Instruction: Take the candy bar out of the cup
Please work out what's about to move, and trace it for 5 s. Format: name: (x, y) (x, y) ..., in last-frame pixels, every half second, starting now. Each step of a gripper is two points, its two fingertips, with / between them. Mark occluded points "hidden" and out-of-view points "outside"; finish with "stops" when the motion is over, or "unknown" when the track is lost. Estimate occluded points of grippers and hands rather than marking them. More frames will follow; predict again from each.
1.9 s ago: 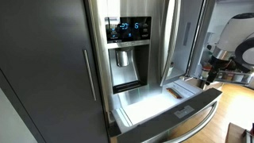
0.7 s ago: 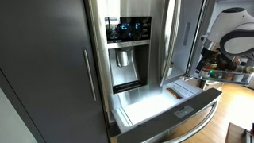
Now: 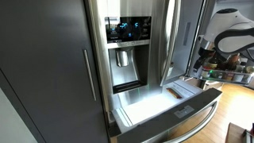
gripper: (201, 64)/(195, 71) (204, 55)/(197, 62) (202, 52)/(196, 58) (199, 51)/(193, 58) (195, 54)/(189, 59) (188, 55)/(182, 60) (183, 55)/(176, 59) (182, 55)/(175, 58) (182, 57)/(174, 59) (180, 59)/(173, 61) (179, 63)/(172, 64)

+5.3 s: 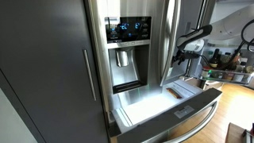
patterned white paper cup: (168, 71) (169, 71) (170, 71) (171, 71) (175, 74) (178, 78) (181, 79) (185, 78) (190, 70) (195, 61) (195, 55)
wrapped candy bar: (169, 68) (170, 68) (170, 68) (171, 68) (175, 70) (177, 74) (180, 75) (182, 75) (187, 68) (192, 60) (192, 55)
gripper: (178, 65)/(171, 65) (176, 66)/(172, 66) (173, 67)/(173, 67) (173, 67)/(173, 67) (178, 68)/(178, 69) (181, 74)/(181, 74) (182, 74)/(182, 74) (185, 72)/(185, 72) (192, 62)/(192, 63) (197, 53)/(197, 53) (193, 49)/(193, 50)

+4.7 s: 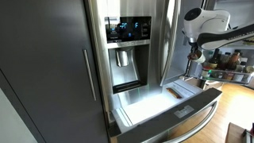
patterned white paper cup: (198, 57) (193, 52) (192, 48) (190, 46) hidden hidden (192, 46) (189, 55) (186, 60) (183, 62) (180, 63)
wrapped candy bar: (194, 57) (191, 53) (189, 51) (186, 50) (173, 85) (161, 104) stops
gripper: (196, 50)/(196, 51) (191, 47)/(191, 47) (189, 43)/(189, 44) (187, 37)/(187, 37) (187, 32)/(187, 33) (189, 32)/(189, 32) (191, 40)/(191, 40) (189, 49)/(189, 50) (185, 56)/(185, 56) (185, 56)/(185, 56) (184, 57)/(183, 58)

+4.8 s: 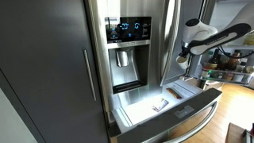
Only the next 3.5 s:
patterned white paper cup: (183, 62) (176, 64) (171, 66) (168, 69) stops
gripper: (185, 57)/(185, 57) (180, 59)/(180, 59) (174, 62)/(174, 62) (172, 65)/(171, 65) (173, 64)/(168, 64) (177, 59)/(168, 60) (186, 54)/(175, 56) (195, 52)/(184, 54)

